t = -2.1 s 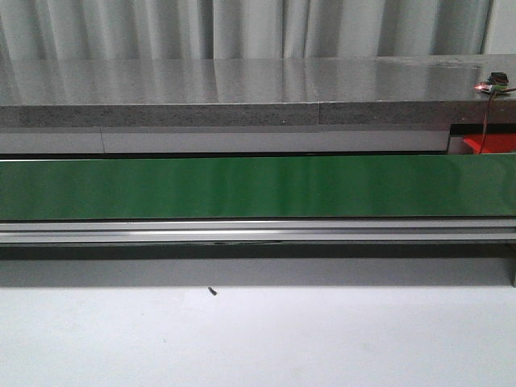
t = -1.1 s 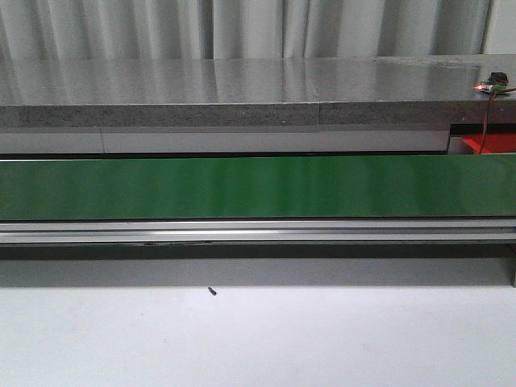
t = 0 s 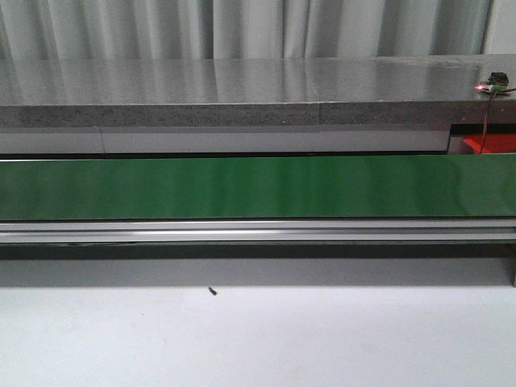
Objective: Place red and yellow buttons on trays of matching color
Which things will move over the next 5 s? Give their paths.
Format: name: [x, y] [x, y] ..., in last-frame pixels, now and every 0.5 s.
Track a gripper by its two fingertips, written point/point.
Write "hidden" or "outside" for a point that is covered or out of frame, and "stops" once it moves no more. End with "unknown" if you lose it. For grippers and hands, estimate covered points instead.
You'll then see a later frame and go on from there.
red push button: hidden hidden hidden hidden [10, 163] [41, 162] [75, 161] [108, 161] [140, 160] [170, 160] [202, 160]

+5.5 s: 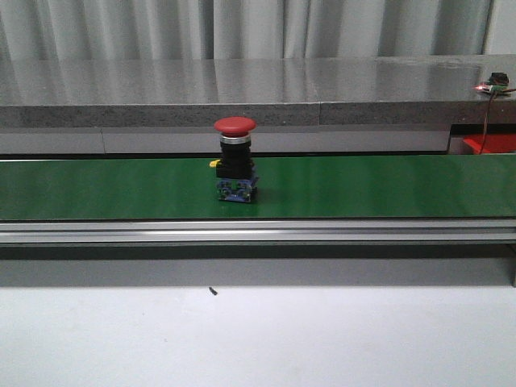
red push button: [235, 160] [269, 159] [302, 159] [334, 159] [366, 158] [397, 157] [430, 157] [463, 149] [507, 106] hidden hidden
yellow push button: hidden hidden hidden [36, 158] [64, 158] [93, 157] [123, 157] [150, 156] [177, 156] [207, 156] [236, 156]
robot's right gripper: outside outside outside outside outside [502, 58]/outside [442, 101]/[507, 100] [447, 136]/[483, 135] [495, 89]/outside outside outside

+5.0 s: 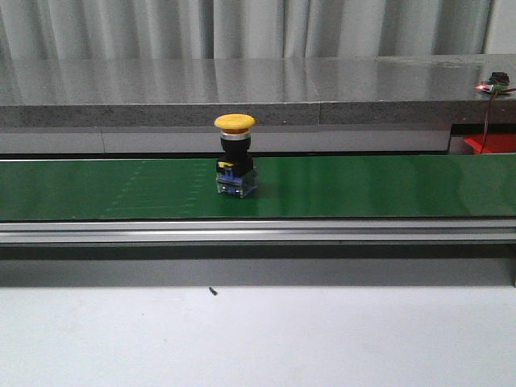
yellow push button: [236, 156] [266, 156] [292, 155] [319, 155] [345, 155] [372, 154] [396, 153] [416, 151] [451, 123] hidden hidden
robot's right gripper: outside outside outside outside [482, 121]/outside [426, 116]/[458, 115] [405, 139]/[433, 137] [404, 143]/[422, 142] [473, 92]/[498, 97] outside outside

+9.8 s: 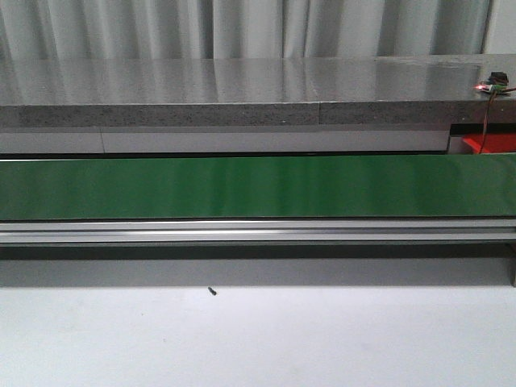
red push button: hidden hidden hidden hidden hidden hidden hidden hidden hidden [7, 169] [22, 165]

